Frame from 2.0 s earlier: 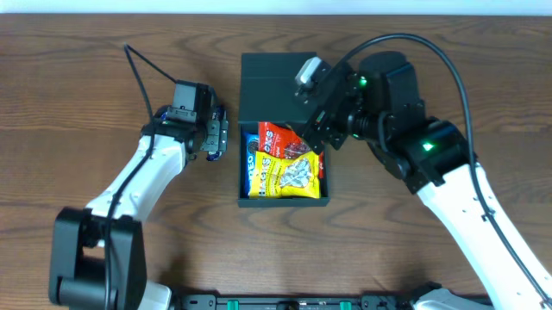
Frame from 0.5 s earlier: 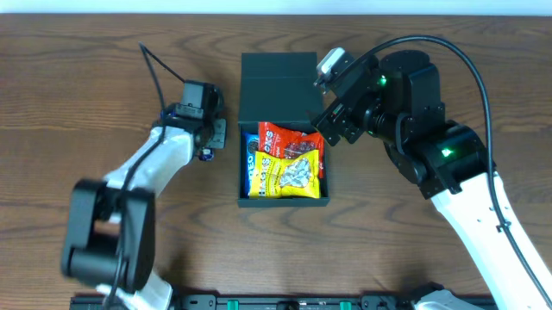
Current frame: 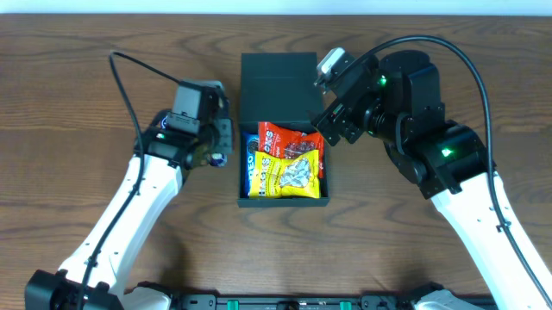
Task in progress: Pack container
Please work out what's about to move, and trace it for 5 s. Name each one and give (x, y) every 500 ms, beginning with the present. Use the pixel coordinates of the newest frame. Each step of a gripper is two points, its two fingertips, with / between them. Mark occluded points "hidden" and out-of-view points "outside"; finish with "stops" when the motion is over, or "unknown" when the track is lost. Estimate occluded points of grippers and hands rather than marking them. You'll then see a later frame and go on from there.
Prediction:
dark blue snack bar: (219, 135) (243, 156) (247, 163) stops
left gripper: (211, 134)/(227, 137) (235, 147)/(251, 151) (210, 130)/(229, 134) (191, 128)/(213, 131) (173, 127)/(197, 128) (159, 127)/(185, 127) (160, 125)/(182, 125) (169, 121)/(189, 122) (210, 133)/(230, 136) (244, 144)/(262, 150) (267, 155)/(283, 164)
right gripper: (309, 115)/(323, 110) (309, 115)/(323, 110) (309, 115)/(323, 110) (309, 115)/(323, 110) (309, 115)/(323, 110) (309, 115)/(323, 110) (309, 115)/(323, 110) (309, 115)/(323, 110) (309, 116)/(323, 111) (329, 110)/(342, 104) (370, 96)/(384, 92)

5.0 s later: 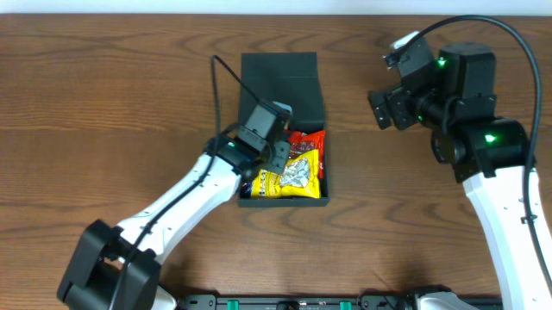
dark green box with hinged lid: (283, 130) (283, 130) (283, 130) (283, 130) (283, 130) (283, 130) (283, 130) (282, 127) (281, 119) (282, 119) (283, 164)
left gripper: (267, 155)/(283, 164) (273, 151)/(284, 166) (276, 147)/(287, 166) (225, 94)/(233, 101) (215, 88)/(219, 93) (227, 101)/(227, 106) (235, 105)/(235, 109) (237, 92)/(237, 96) (235, 77)/(235, 81) (232, 62)/(232, 66) (238, 93)/(238, 96)
right gripper: (370, 96)/(384, 92) (374, 94)/(389, 91) (372, 93)/(387, 90) (371, 90)/(376, 84) (361, 95)/(361, 90) (343, 104)/(343, 100) (330, 106)/(330, 102) (325, 98)/(325, 93) (327, 89)/(327, 82) (331, 88)/(332, 75) (322, 114)/(322, 111)

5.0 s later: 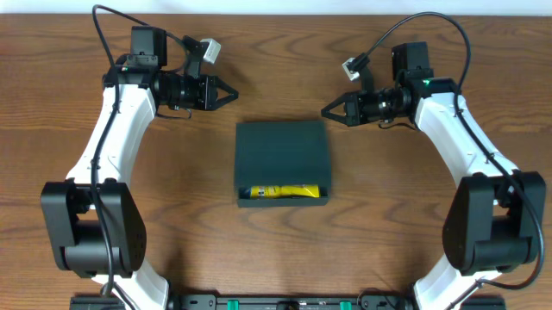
left gripper: (238, 93)/(238, 96) (224, 93)/(224, 96) (249, 148)/(247, 152) (263, 176)/(260, 179) (268, 187)/(266, 190) (268, 187)/(266, 190) (267, 183)/(264, 187) (251, 188)/(259, 195) (230, 210)/(256, 222) (231, 221)/(257, 236) (195, 212)/(228, 216)
right gripper: (322, 114)/(322, 111) (337, 83)/(337, 80) (345, 98)/(346, 95) (337, 166)/(339, 163) (324, 211)/(327, 207) (313, 213)/(317, 209) (305, 202)/(311, 198) (302, 195)/(316, 186) (303, 197)/(331, 175) (302, 214)/(339, 184) (306, 221)/(342, 193)

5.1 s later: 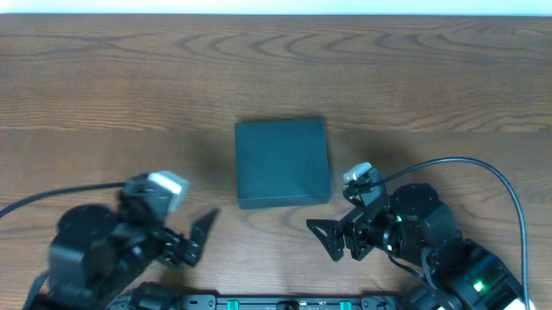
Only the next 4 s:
left gripper: (183, 208)/(218, 209) (131, 207)/(166, 201) (141, 202)/(172, 191) stops
right gripper: (306, 221)/(342, 193) (306, 221)/(342, 193) (306, 221)/(342, 193) (306, 221)/(342, 193) (306, 221)/(342, 193) (324, 222)/(357, 201) (333, 229)/(364, 218) (334, 230)/(366, 222) (335, 229)/(366, 222)

